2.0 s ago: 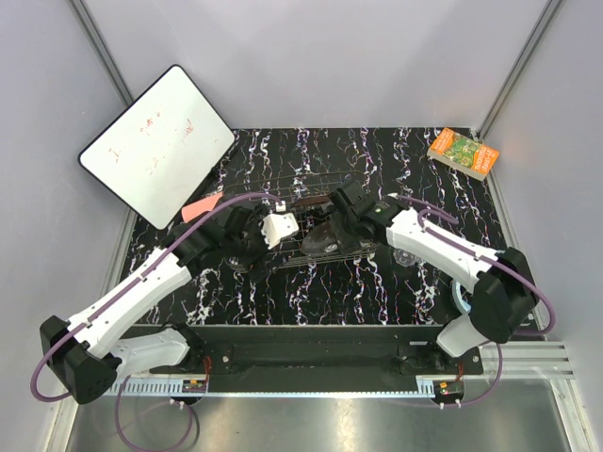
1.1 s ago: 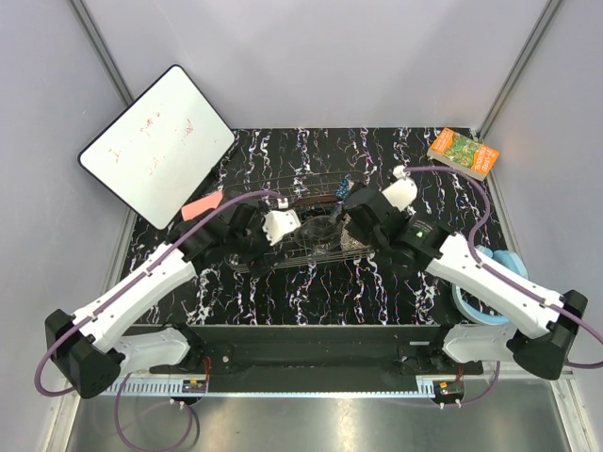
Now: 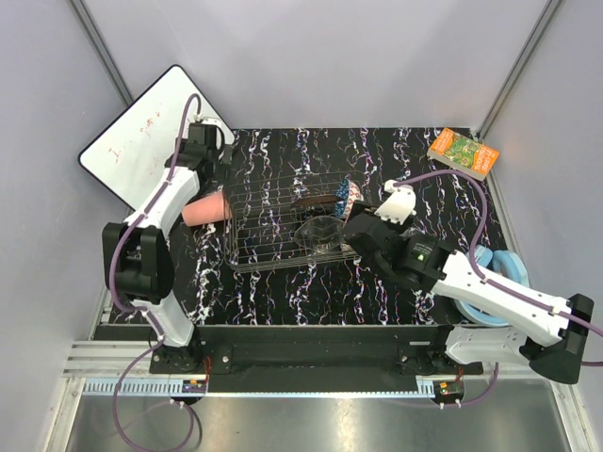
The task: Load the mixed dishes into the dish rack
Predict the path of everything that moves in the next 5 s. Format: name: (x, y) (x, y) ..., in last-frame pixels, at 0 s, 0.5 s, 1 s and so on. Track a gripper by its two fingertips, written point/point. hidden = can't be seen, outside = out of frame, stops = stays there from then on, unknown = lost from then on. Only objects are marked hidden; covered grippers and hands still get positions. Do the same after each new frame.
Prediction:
pink cup: (206, 209) (206, 209) (206, 209) (208, 209) (208, 209) (210, 210) (229, 197) (232, 187) (237, 197) (231, 202) (222, 192)
wire dish rack: (298, 222) (298, 222) (304, 228) (308, 231) (308, 231) (308, 231) (308, 231) (308, 231) (308, 231) (306, 227) (302, 220)
clear glass plate: (319, 234) (319, 234) (326, 236) (331, 238) (331, 238) (331, 238) (331, 238) (331, 238) (331, 238) (329, 236) (325, 232)
robot's left gripper: (187, 174)/(218, 177) (195, 182)/(226, 183) (203, 186)/(233, 188) (199, 187)/(228, 192) (198, 196)/(223, 203) (206, 200)/(215, 202) (219, 184)/(220, 185) (209, 143)/(210, 143) (237, 200)/(237, 200) (220, 177)/(221, 178) (213, 177)/(214, 177)
robot's right gripper: (348, 224)/(379, 232) (347, 228)/(379, 236) (348, 233)/(379, 241) (348, 235)/(378, 244) (348, 237)/(379, 246) (350, 238)/(380, 247) (350, 240)/(380, 249) (352, 242)/(381, 248) (318, 280)/(331, 275) (270, 303)/(273, 300) (244, 283)/(250, 277)

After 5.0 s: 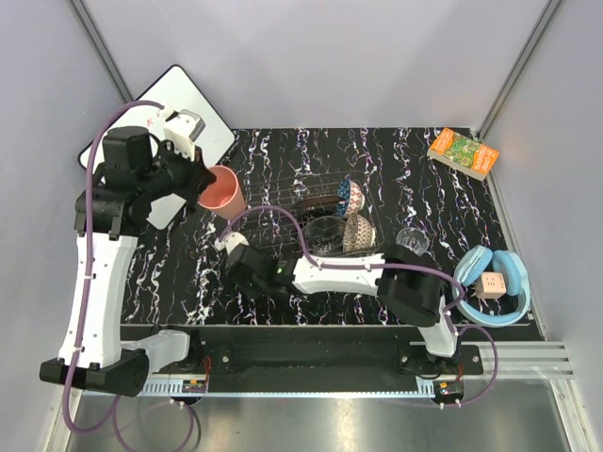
pink cup: (222, 192) (222, 188) (233, 198) (256, 185) (265, 180) (264, 184) (265, 185) (265, 186) (264, 187) (273, 176) (275, 181)
clear glass plate: (326, 233) (315, 227) stops
robot's left gripper: (213, 177)/(214, 178) (211, 173)/(212, 174) (223, 184)/(224, 184) (260, 170)/(260, 170) (261, 168)/(260, 168) (261, 174)/(261, 173) (263, 175)/(262, 175) (263, 177)/(263, 176) (264, 175)/(263, 174) (240, 177)/(247, 172) (208, 196)/(230, 196)
robot's right gripper: (244, 288)/(249, 284) (278, 233)/(299, 222) (338, 221)/(364, 219) (306, 220)/(320, 222) (306, 212)/(305, 214) (299, 201)/(292, 205) (303, 200)/(294, 205) (289, 188)/(280, 194) (275, 196)/(270, 200) (284, 191)/(288, 193) (270, 184)/(292, 185)

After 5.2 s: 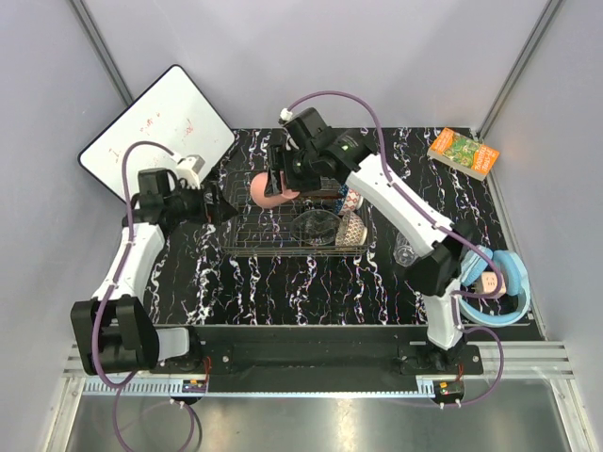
pink cup: (273, 189) (274, 181) (277, 185) (284, 190) (288, 201) (283, 218) (275, 229) stops
wire dish rack: (298, 212) (298, 212) (304, 216) (312, 224) (316, 230) stops
blue and red patterned bowl: (350, 194) (350, 194) (353, 195) (359, 203) (365, 211) stops
brown patterned bowl: (351, 231) (351, 231) (359, 230) (366, 237) (370, 247) (372, 251) (372, 251) hidden hidden (372, 251) (372, 251)
clear glass plate: (315, 227) (315, 227) (323, 229) (330, 237) (333, 245) stops
dark brown plate: (316, 196) (316, 196) (321, 198) (327, 204) (331, 212) stops
robot's left gripper: (214, 211)/(237, 213) (218, 227)/(242, 234) (232, 239)/(243, 245) (237, 248)/(247, 254) (239, 251)/(256, 266) (214, 201)/(243, 218) (208, 204)/(236, 218) (211, 207)/(238, 221) (214, 214)/(241, 227) (214, 212)/(240, 226) (206, 207)/(234, 221)
robot's right gripper: (268, 194)/(293, 191) (269, 185)/(294, 181) (271, 189)/(295, 184) (278, 194)/(303, 189) (282, 199)/(307, 193) (278, 220)/(301, 213) (270, 236)/(292, 227) (267, 233)/(289, 224) (261, 232)/(290, 219) (270, 228)/(299, 214) (374, 206)/(411, 209)

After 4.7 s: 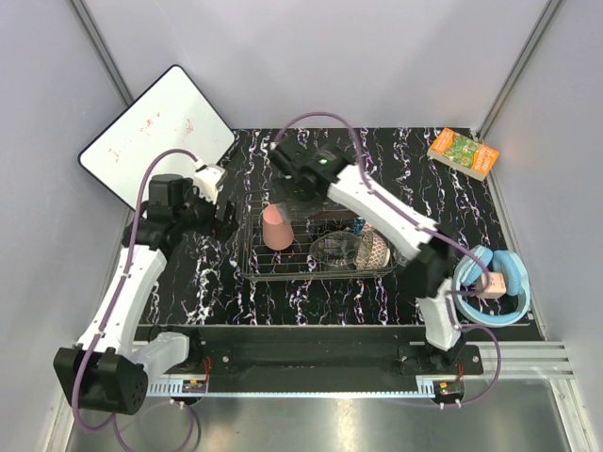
clear drinking glass: (410, 246) (410, 246) (410, 244) (411, 242) (411, 241) (409, 245) (408, 243) (401, 209) (367, 194) (319, 193) (309, 189)
robot's left gripper: (210, 212)/(238, 226) (203, 204)/(232, 218) (198, 207)/(229, 221) (196, 210)/(227, 225) (195, 210)/(226, 225) (198, 210)/(229, 224) (202, 193)/(232, 209) (243, 200)/(255, 212) (280, 195)/(281, 201) (287, 179)/(286, 183) (287, 183)/(288, 189)
robot's right gripper: (292, 219)/(324, 205) (405, 239)/(438, 250) (408, 253)/(430, 267) (402, 244)/(424, 260) (410, 244)/(431, 261) (416, 256)/(423, 261) (415, 256)/(417, 258) (393, 214)/(393, 215) (353, 202)/(352, 203) (314, 206)/(313, 208) (303, 201)/(302, 203)

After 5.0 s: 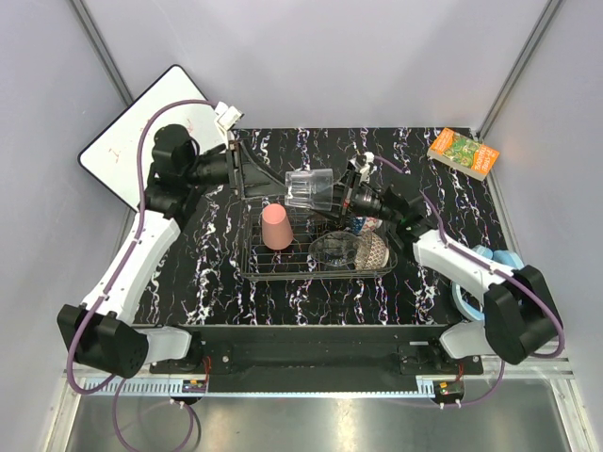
clear drinking glass: (309, 189) (306, 187) (305, 189) (297, 193) (289, 193) (286, 188) (285, 191) (262, 191) (256, 224) (268, 247) (274, 252)
robot's left gripper: (287, 183)/(288, 188) (283, 185)/(289, 194) (273, 179)/(281, 194) (280, 187)/(282, 194) (286, 187)/(284, 194) (283, 192)/(284, 198) (281, 196)/(282, 200) (260, 197)/(262, 201) (247, 233)/(260, 245) (252, 244)/(267, 259) (259, 247)/(274, 262)
robot's right gripper: (303, 202)/(303, 204) (298, 200)/(298, 202) (300, 205)/(299, 207) (296, 208)/(296, 210) (283, 207)/(283, 209) (280, 200)/(279, 202) (279, 205)/(279, 208) (302, 213)/(302, 225) (338, 193)/(340, 202) (361, 206)/(367, 212) (368, 215)/(376, 221)

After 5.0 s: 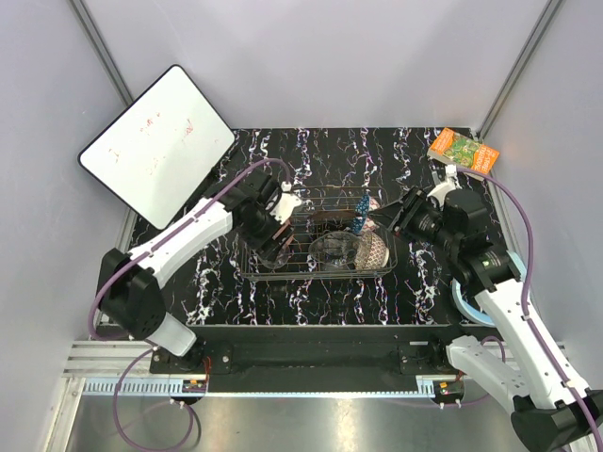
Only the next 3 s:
robot's left gripper: (259, 246)/(274, 261) (260, 255)/(275, 270) (262, 254)/(276, 270) (260, 253)/(276, 271) (256, 236)/(276, 261) (199, 227)/(230, 249) (197, 228)/(231, 243)
robot's right gripper: (368, 214)/(375, 220) (368, 222)/(376, 227) (367, 224)/(376, 230) (365, 224)/(376, 233) (364, 221)/(383, 234) (370, 223)/(397, 234) (367, 228)/(394, 236)

